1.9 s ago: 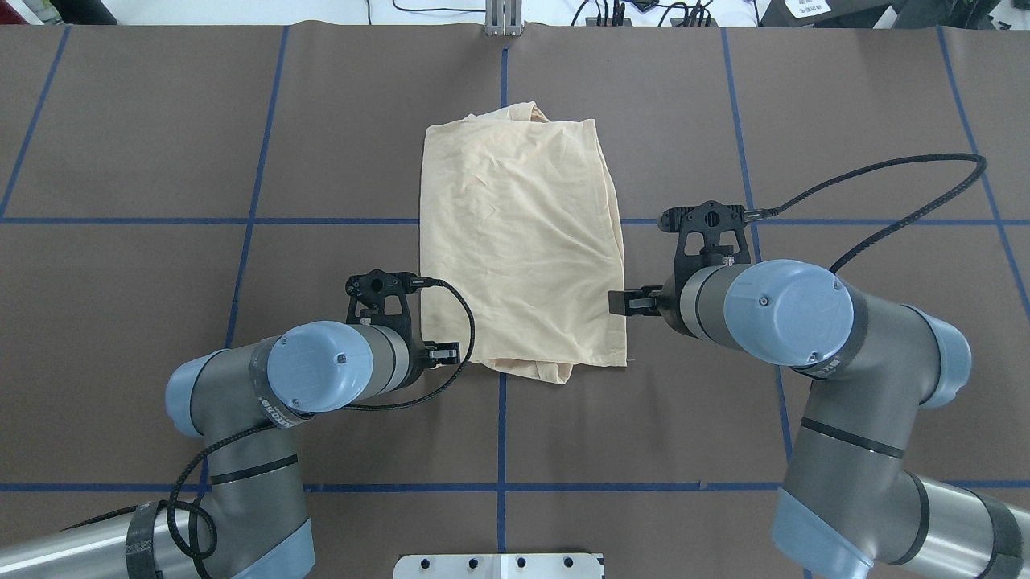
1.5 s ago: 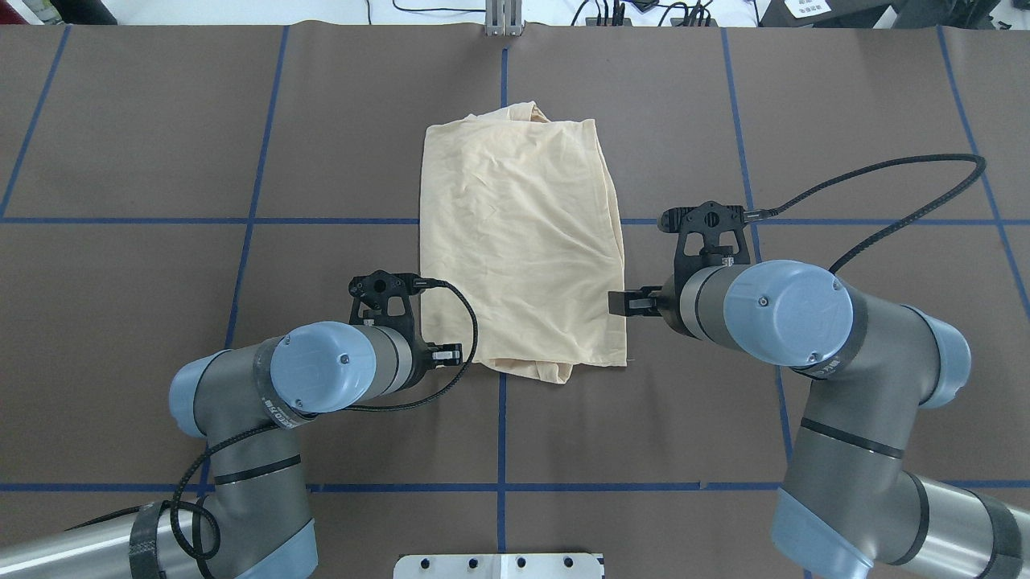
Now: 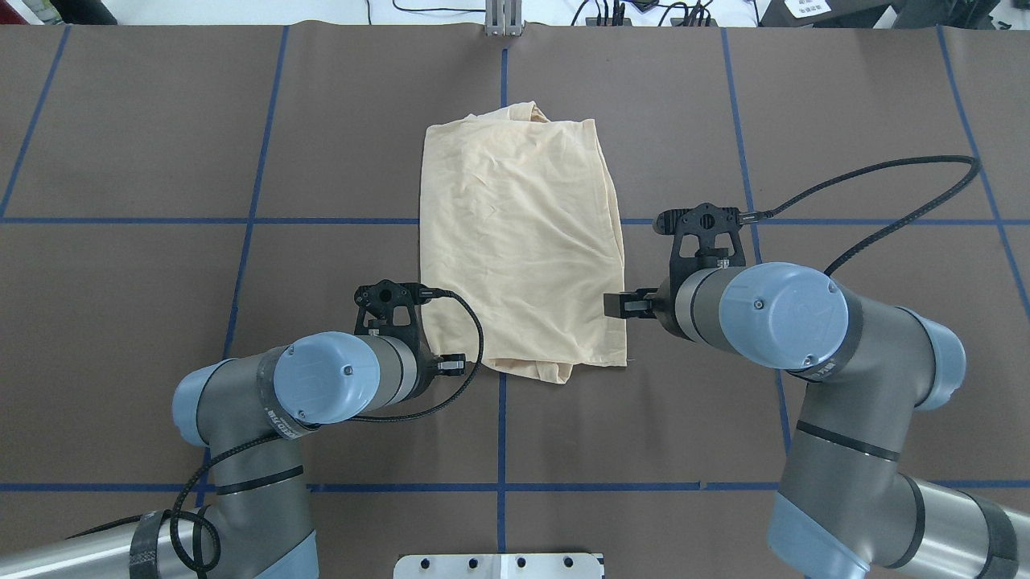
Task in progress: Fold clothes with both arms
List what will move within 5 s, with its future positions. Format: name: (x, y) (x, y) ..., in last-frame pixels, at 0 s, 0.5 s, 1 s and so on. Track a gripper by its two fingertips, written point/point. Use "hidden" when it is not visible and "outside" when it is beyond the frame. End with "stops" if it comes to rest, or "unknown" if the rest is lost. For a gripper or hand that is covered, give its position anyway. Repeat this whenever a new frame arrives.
cream folded shirt: (521, 244) (521, 244) (521, 244) (521, 244) (521, 244) (521, 244) (521, 244) (521, 244) (521, 248) (523, 277) (526, 335)
robot's left gripper: (440, 363)/(441, 363) (442, 362)/(443, 362) (443, 361)/(444, 361) (442, 361)/(443, 361) (442, 361)/(443, 361) (441, 362)/(442, 361) (441, 362)/(442, 362) (442, 362)/(443, 362) (445, 360)/(446, 360) (440, 371)/(441, 371) (433, 422)/(434, 421)
robot's right gripper: (619, 302)/(684, 299) (584, 325)/(647, 330) (574, 334)/(626, 343) (566, 333)/(614, 342) (567, 334)/(609, 343) (565, 339)/(601, 348) (565, 341)/(597, 349) (575, 344)/(577, 344) (572, 337)/(574, 337) (582, 361)/(584, 361) (585, 415)/(587, 415)

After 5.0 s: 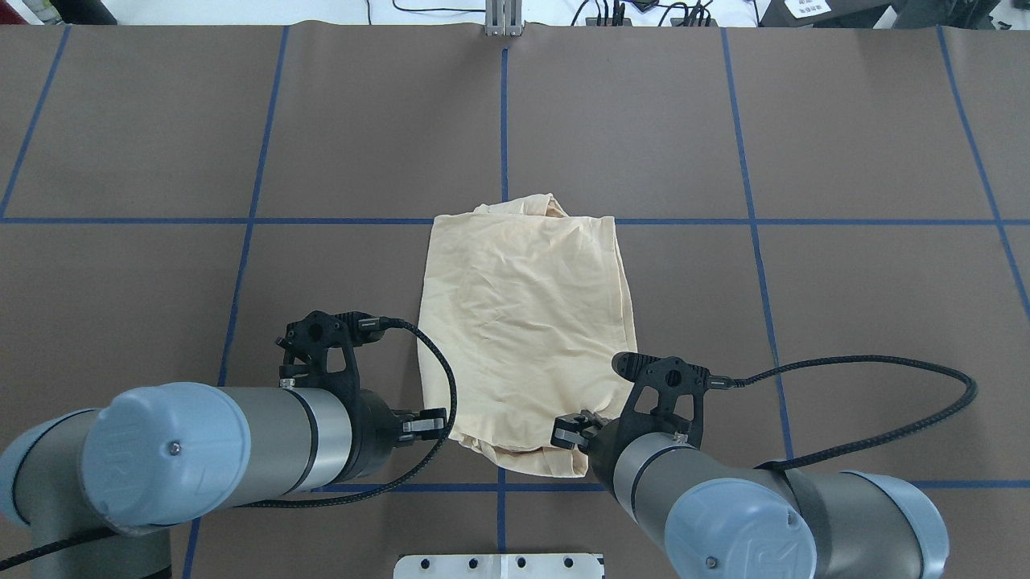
cream folded shirt: (526, 335) (524, 308) (522, 281) (520, 267) (525, 256) (525, 251) stops
robot's left gripper: (433, 422)/(434, 421) (434, 383)/(436, 383) (432, 290)/(433, 290) (426, 225)/(427, 225) (430, 202)/(431, 202) (430, 203)/(435, 202) (392, 190)/(445, 192) (262, 148)/(328, 170) (5, 89)/(75, 127) outside outside
robot's right gripper: (585, 415)/(587, 415) (584, 342)/(586, 342) (581, 266)/(583, 267) (566, 213)/(568, 214) (572, 190)/(574, 190) (556, 180)/(560, 181) (559, 130)/(602, 137) (658, 106)/(724, 107) (919, 144)/(985, 132) outside outside

